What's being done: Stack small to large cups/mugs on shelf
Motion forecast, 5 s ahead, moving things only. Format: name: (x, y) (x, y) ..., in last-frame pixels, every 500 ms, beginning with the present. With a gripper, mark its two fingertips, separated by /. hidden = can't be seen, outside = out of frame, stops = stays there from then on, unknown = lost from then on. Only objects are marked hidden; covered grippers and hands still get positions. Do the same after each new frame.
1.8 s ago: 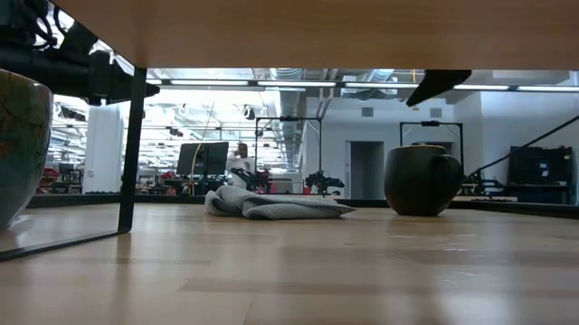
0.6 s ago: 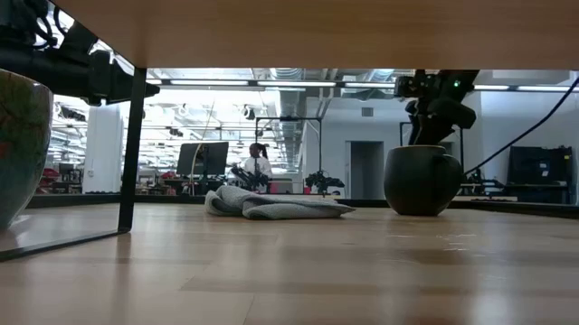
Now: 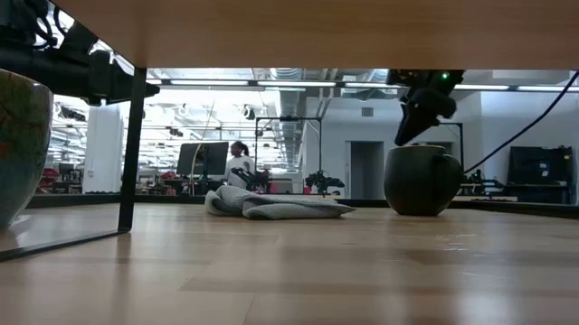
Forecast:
black round mug: (422, 180) (422, 180) (422, 180) (423, 180) (423, 180) (414, 179) (414, 179) (414, 163) (415, 124) (415, 84) (415, 60)
robot's right gripper: (394, 148)/(393, 146) (404, 154)/(402, 152) (395, 167)/(392, 166) (402, 180)/(398, 179) (400, 178)/(399, 177) (392, 177)/(390, 176) (392, 177)/(392, 177) (397, 177)/(396, 176) (387, 144)/(387, 144) (399, 99)/(399, 99) (412, 40)/(411, 42)

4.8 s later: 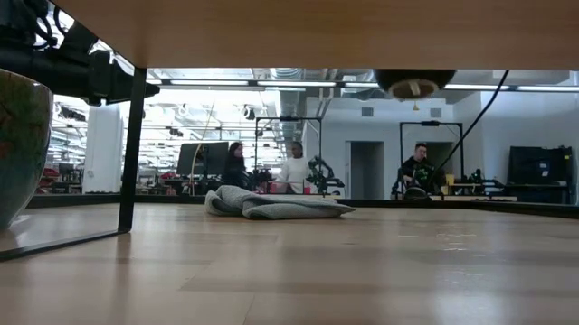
robot's right gripper: (403, 64)/(403, 65) (419, 27)/(418, 30) outside outside outside outside outside outside outside outside outside

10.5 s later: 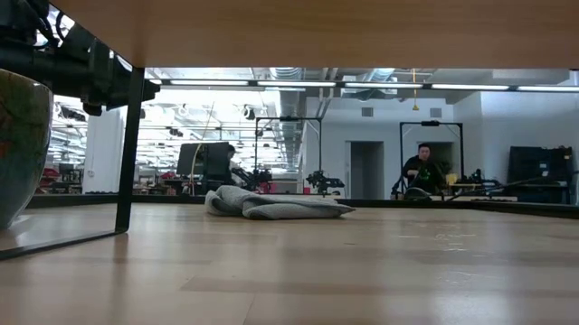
robot's left gripper: (154, 96)/(158, 91) (156, 95)/(159, 89) (157, 94)/(159, 85) (154, 64)/(147, 52) (140, 61)/(129, 48) (104, 66)/(96, 50) (51, 94)/(41, 78) (36, 101)/(21, 86) (34, 106)/(21, 93) (17, 133)/(1, 124) (9, 144)/outside
robot's right gripper: (473, 3)/(456, 14) (482, 37)/(465, 46) (475, 60)/(459, 66) (464, 66)/(455, 70) (461, 68)/(454, 73) stops

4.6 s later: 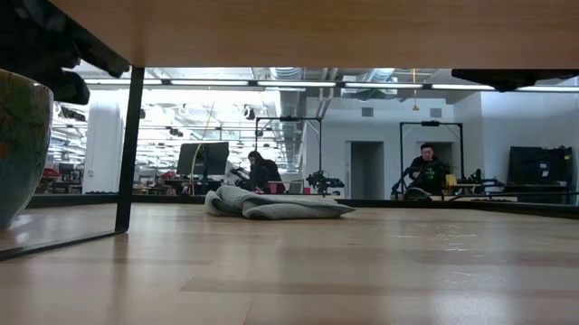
teal and brown glazed mug: (4, 149) (4, 149) (9, 144) (11, 143) (15, 143) (52, 152) (151, 167) (211, 154) (271, 141) (304, 141) (329, 155)
gray folded cloth: (276, 205) (276, 205) (276, 205) (276, 205) (276, 205) (276, 205) (276, 205) (306, 205) (335, 206) (341, 206) (341, 206)
robot's left gripper: (11, 138)/outside (11, 144)/outside (7, 142)/(5, 140) (10, 142)/(6, 141) (21, 144)/(18, 143) (81, 152)/(79, 151) (153, 159)/(153, 159) (214, 150)/(215, 149) (268, 146)/(268, 145) (304, 126)/(305, 125) (332, 148)/(332, 147)
robot's right gripper: (459, 70)/(453, 76) (459, 71)/(453, 77) (459, 74)/(453, 79) (459, 74)/(453, 79) (459, 75)/(453, 79) (459, 75)/(453, 80) (459, 75)/(453, 80) (459, 75)/(453, 80) (459, 79)/(454, 83) (460, 85)/(454, 88) (460, 85)/(454, 89)

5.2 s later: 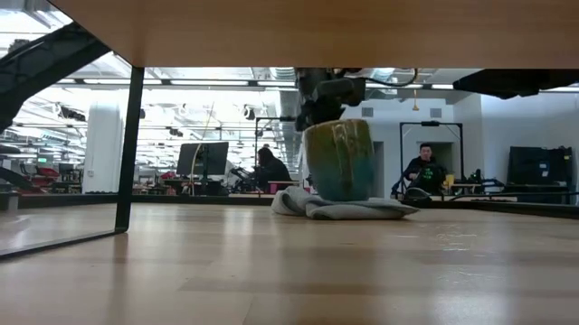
robot's right gripper: (460, 85)/(454, 89) (461, 88)/(454, 91) (461, 89)/(454, 92) (462, 95)/(455, 98) stops

